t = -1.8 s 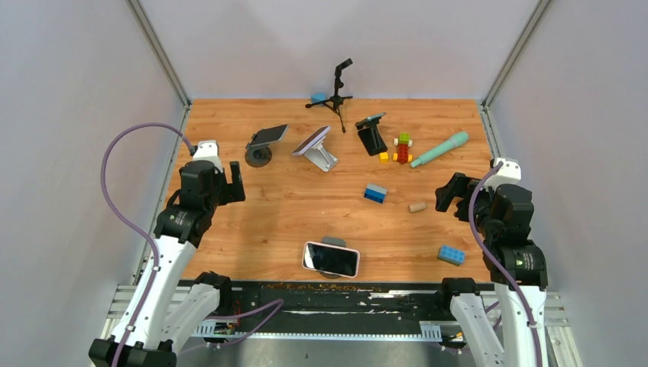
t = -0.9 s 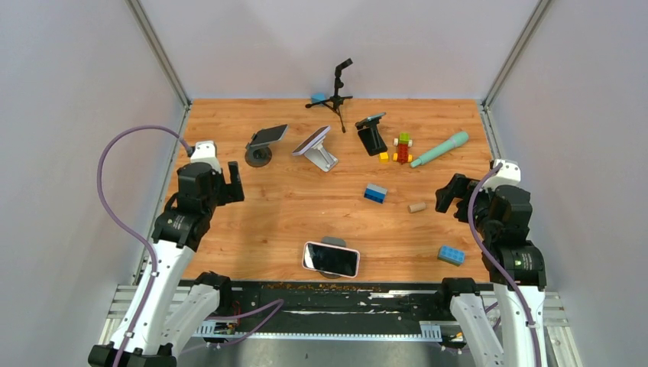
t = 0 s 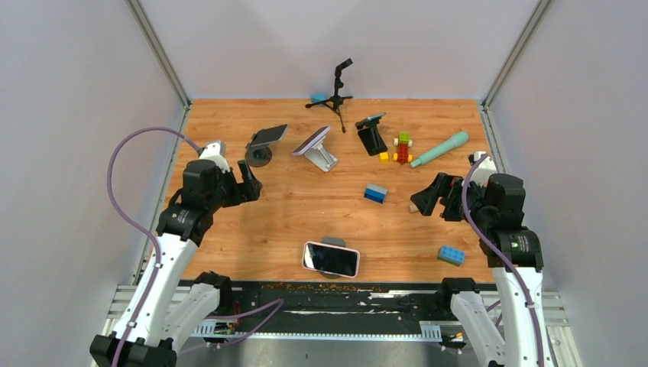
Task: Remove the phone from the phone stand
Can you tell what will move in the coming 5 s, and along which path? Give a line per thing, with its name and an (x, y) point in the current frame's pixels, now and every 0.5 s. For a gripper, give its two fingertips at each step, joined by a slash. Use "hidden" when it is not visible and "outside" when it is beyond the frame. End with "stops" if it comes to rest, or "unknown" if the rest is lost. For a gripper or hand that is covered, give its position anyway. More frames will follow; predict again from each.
robot's left gripper: (234, 190)/(261, 185) (244, 204)/(268, 197) (249, 212)/(271, 205) (271, 235)/(292, 227) (281, 245)/(302, 239) stops
robot's right gripper: (412, 196)/(440, 199) (410, 199)/(436, 205) (401, 206)/(423, 211) (389, 210)/(411, 212) (374, 220)/(397, 216) (349, 247)/(370, 227) (346, 265)/(356, 231) (343, 281)/(344, 244) (343, 283)/(343, 247) (349, 279)/(350, 245) (350, 280)/(350, 246)

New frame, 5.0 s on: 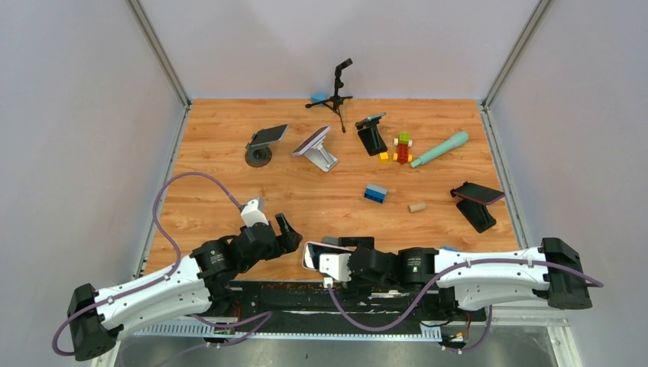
robot's left gripper: (278, 243)/(301, 236) (276, 245)/(300, 238) (275, 245)/(299, 238) (272, 246)/(295, 239) (271, 247)/(295, 240) (271, 247)/(295, 240) (270, 248)/(293, 241) (270, 249)/(293, 241) (266, 250)/(289, 241) (256, 255)/(277, 244) (255, 255)/(277, 244)
robot's right gripper: (350, 280)/(350, 246) (343, 276)/(345, 241) (320, 272)/(325, 236) (325, 272)/(332, 238) (326, 281)/(332, 246) (330, 280)/(336, 246) (330, 276)/(335, 242) stops

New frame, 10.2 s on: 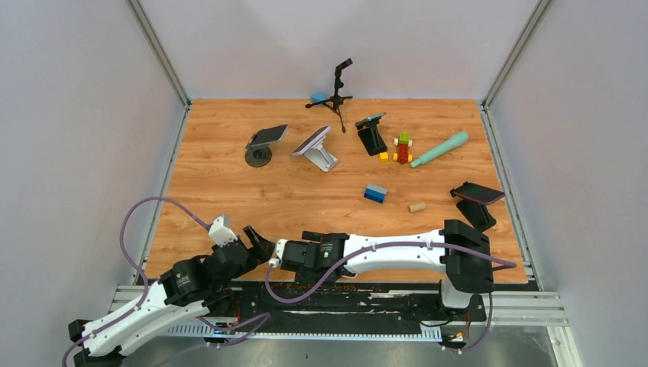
phone with pale pink case: (331, 260) (331, 260) (331, 260) hidden (340, 235) (355, 211) (354, 216) (356, 214) (359, 209) (363, 204) (367, 204)
robot's right gripper: (329, 271)/(333, 245) (327, 271)/(331, 244) (328, 271)/(332, 243) (328, 268)/(332, 242) (334, 237)/(345, 213) (341, 214)/(355, 195) (343, 219)/(358, 203) (344, 217)/(360, 203) (347, 209)/(368, 202) (352, 202)/(375, 201) (355, 202)/(382, 201)

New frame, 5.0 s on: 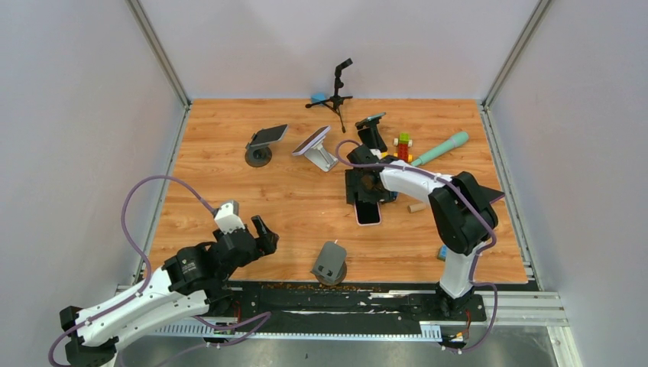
grey round-base phone stand: (330, 263) (330, 263) (330, 263) (330, 263) (330, 263) (330, 263) (329, 263) (323, 265) (318, 263) (311, 259) (301, 248)
robot's left gripper: (252, 243)/(277, 236) (270, 230)/(296, 231) (303, 224)/(326, 237) (316, 241)/(338, 258) (314, 227)/(340, 245) (364, 269)/(382, 294) (357, 282)/(375, 306) (338, 263)/(357, 282) (326, 252)/(346, 269) (319, 246)/(340, 262) (306, 232)/(329, 243)
robot's right gripper: (355, 202)/(383, 201) (360, 187)/(390, 187) (371, 192)/(401, 192) (373, 196)/(403, 196) (377, 198)/(407, 197) (400, 183)/(431, 188) (428, 169)/(460, 178) (427, 173)/(459, 182) (426, 175)/(459, 183) stops

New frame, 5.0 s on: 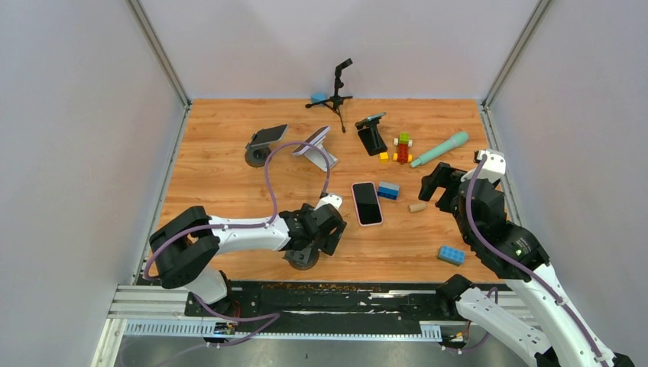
grey round-base phone stand: (302, 248) (289, 240) (277, 236) stops
robot's left gripper: (306, 232)/(329, 243) (285, 219)/(310, 226) (266, 216)/(293, 217) (270, 219)/(297, 222) (273, 209)/(300, 212) (274, 187)/(302, 191) (265, 170)/(295, 173) (226, 183)/(258, 180) (224, 193)/(256, 192) (232, 195)/(263, 195) (237, 196)/(268, 198)
robot's right gripper: (425, 178)/(457, 187) (423, 179)/(456, 187) (422, 180)/(455, 188) (422, 180)/(454, 188) (422, 181)/(455, 188) (423, 182)/(456, 189) (402, 193)/(435, 190) (382, 194)/(412, 188) (379, 187)/(409, 185) (398, 182)/(430, 191) (416, 184)/(446, 202)

